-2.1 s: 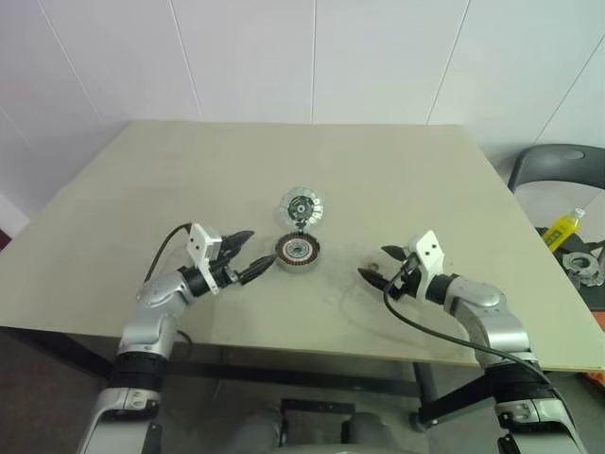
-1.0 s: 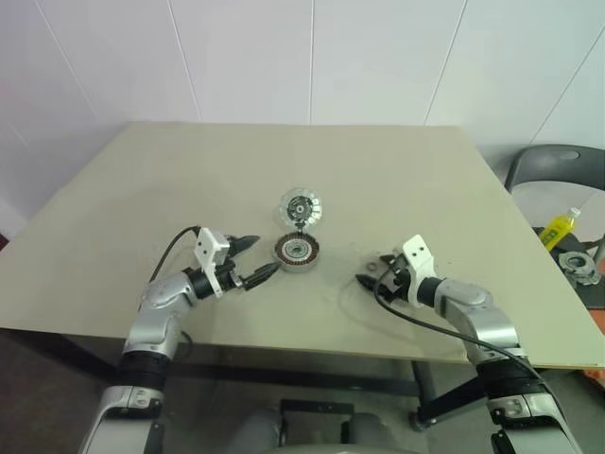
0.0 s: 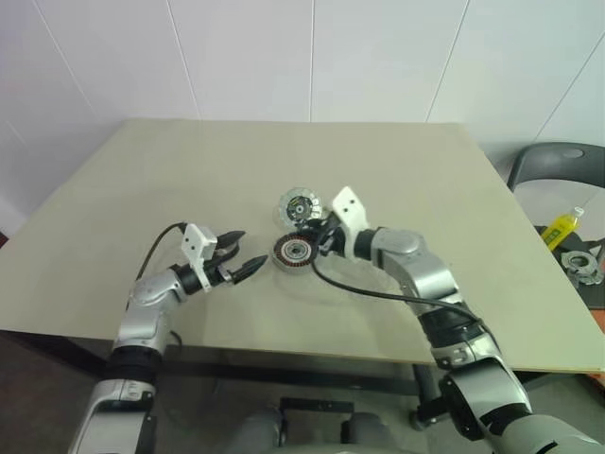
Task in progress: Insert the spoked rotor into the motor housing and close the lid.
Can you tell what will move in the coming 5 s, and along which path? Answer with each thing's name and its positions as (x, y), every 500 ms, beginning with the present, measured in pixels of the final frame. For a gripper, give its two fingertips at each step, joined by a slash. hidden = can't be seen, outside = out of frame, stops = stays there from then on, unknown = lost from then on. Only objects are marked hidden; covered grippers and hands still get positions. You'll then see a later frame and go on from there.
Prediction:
small metal ring: (298, 226) (291, 247) (287, 250) (285, 251) stops
spoked rotor: (218, 250) (215, 251) (210, 253) (209, 254) (208, 255) stops
round motor housing: (296, 253) (292, 253) (288, 253) (286, 253) stops
silver motor lid with circuit board: (300, 208) (295, 208) (290, 207) (287, 208) stops
right gripper: (299, 223)/(296, 228) (291, 244)/(288, 250) (287, 246)/(284, 252) (286, 247)/(284, 253) (286, 247)/(283, 253) stops

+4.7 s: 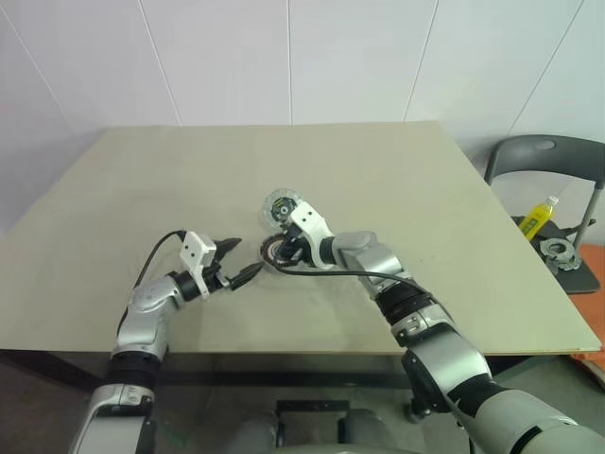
left gripper: (242, 239)/(263, 263) (244, 239)/(265, 263) (244, 239)/(266, 263) (244, 238)/(266, 262) (245, 239)/(267, 262) (246, 241)/(268, 264) (246, 241)/(268, 265) (246, 241)/(268, 265) (238, 228)/(262, 248) (235, 242)/(248, 249) (216, 259)/(221, 260)
right gripper: (282, 248)/(279, 253) (282, 248)/(279, 253) (282, 248)/(279, 253) (282, 244)/(276, 254) (280, 240)/(275, 251) (279, 241)/(276, 248) (279, 247)/(277, 252) (278, 250)/(275, 254) (267, 229)/(266, 232) (261, 223)/(261, 227) (269, 228)/(269, 230)

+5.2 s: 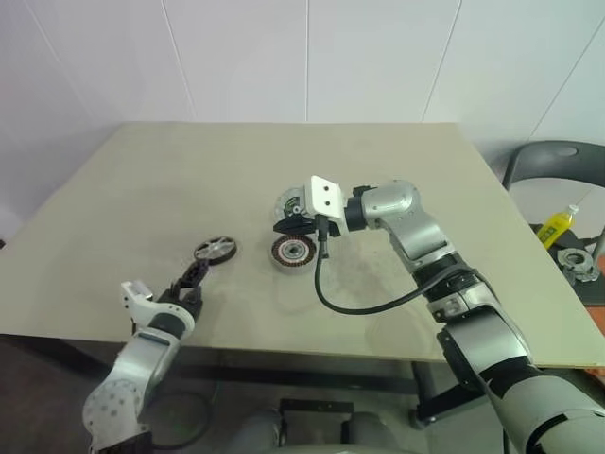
spoked rotor: (216, 251) (216, 250) (227, 248) (244, 241) (282, 230) (296, 239) (296, 243) (296, 246) stops
left gripper: (202, 260)/(208, 262) (202, 228)/(205, 236) (216, 236)/(220, 244) (234, 230)/(238, 237) (274, 219)/(277, 226) (291, 227)/(292, 234) (291, 230)/(292, 237) (290, 232)/(291, 238) (291, 232)/(292, 238) (291, 227)/(288, 241) (284, 227)/(281, 235)
right gripper: (273, 226)/(273, 229) (280, 229)/(280, 232) (284, 227)/(284, 230) (321, 248)/(321, 251) (331, 273)/(331, 276) (330, 273)/(330, 276) (330, 272)/(330, 275) stops

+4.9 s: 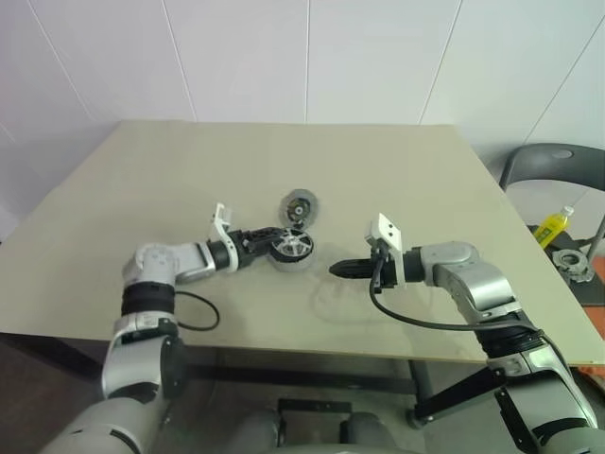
silver motor lid with circuit board: (299, 209) (315, 213) (315, 213) (316, 214) (315, 214) (313, 214) (312, 214) (313, 214) (308, 214) (323, 220) (330, 224)
left gripper: (285, 230)/(282, 238) (280, 217)/(280, 219) (309, 237)/(309, 241) (303, 244)/(303, 247) (286, 245)/(286, 248) (266, 244)/(266, 247) (247, 244)/(247, 247) (248, 242)/(248, 245) (246, 241)/(246, 243) (247, 243)/(247, 245) (251, 244)/(251, 247)
right gripper: (329, 269)/(329, 271) (326, 269)/(326, 271) (327, 269)/(327, 271) (328, 266)/(328, 269) (322, 261)/(322, 269) (314, 255)/(315, 270) (306, 249)/(308, 270) (305, 250)/(311, 280) (304, 251)/(311, 269) (308, 251)/(315, 264) (311, 252)/(316, 262)

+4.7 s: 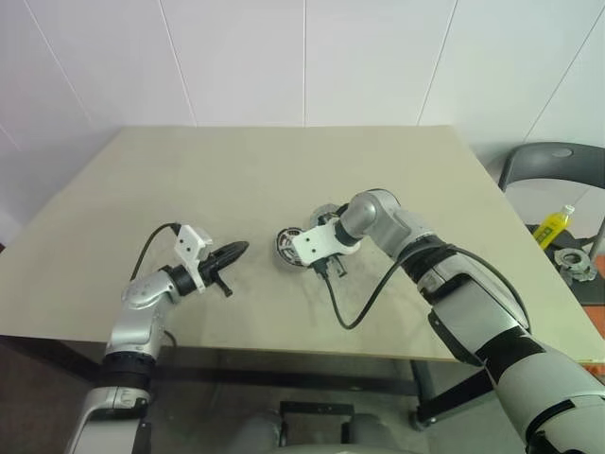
spoked rotor: (299, 246) (296, 251) (294, 255) (294, 256) (294, 256) (294, 256) (294, 256) (301, 256) (309, 256) (317, 265) (315, 268)
round motor housing: (298, 251) (296, 255) (294, 259) (294, 259) (294, 259) (294, 259) (294, 259) (301, 260) (309, 260) (317, 269) (315, 272)
silver motor lid with circuit board: (330, 223) (330, 224) (331, 225) (336, 230) (337, 230) (337, 230) (339, 232) (348, 243) (357, 255) (369, 266) (366, 265)
left gripper: (249, 243)/(249, 246) (252, 245)/(252, 248) (255, 248)/(255, 251) (258, 250)/(258, 253) (258, 251)/(258, 253) (257, 253)/(257, 255) (257, 255)/(257, 258) (257, 256)/(257, 259) (256, 256)/(256, 259) (263, 250)/(263, 253) (261, 255)/(261, 258)
right gripper: (310, 251)/(317, 263) (311, 253)/(316, 262) (312, 254)/(316, 261) (308, 259)/(310, 265) (309, 255)/(312, 262) (310, 252)/(313, 262) (310, 246)/(314, 271) (312, 252)/(316, 271) (314, 259)/(318, 270) (323, 268)/(327, 278) (321, 268)/(328, 285)

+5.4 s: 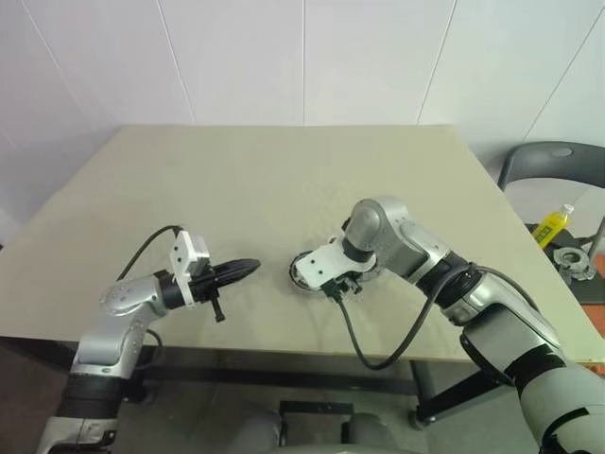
silver motor lid with circuit board: (361, 262) (365, 262) (358, 260) (355, 259) (356, 259) (346, 251) (322, 252) (312, 257) (306, 264) stops
left gripper: (260, 262)/(260, 265) (264, 260)/(264, 263) (273, 261)/(273, 264) (279, 258)/(279, 261) (279, 257)/(279, 260) (277, 257)/(277, 260) (277, 258)/(277, 261) (278, 259)/(278, 262) (280, 258)/(280, 261) stops
right gripper: (320, 267)/(330, 293) (302, 218)/(304, 238) (371, 216)/(374, 225) (401, 252)/(406, 260) (379, 253)/(382, 258) (359, 245)/(361, 251) (321, 245)/(321, 249) (307, 248)/(304, 257) (302, 251)/(295, 270) (306, 247)/(296, 276) (308, 246)/(297, 272)

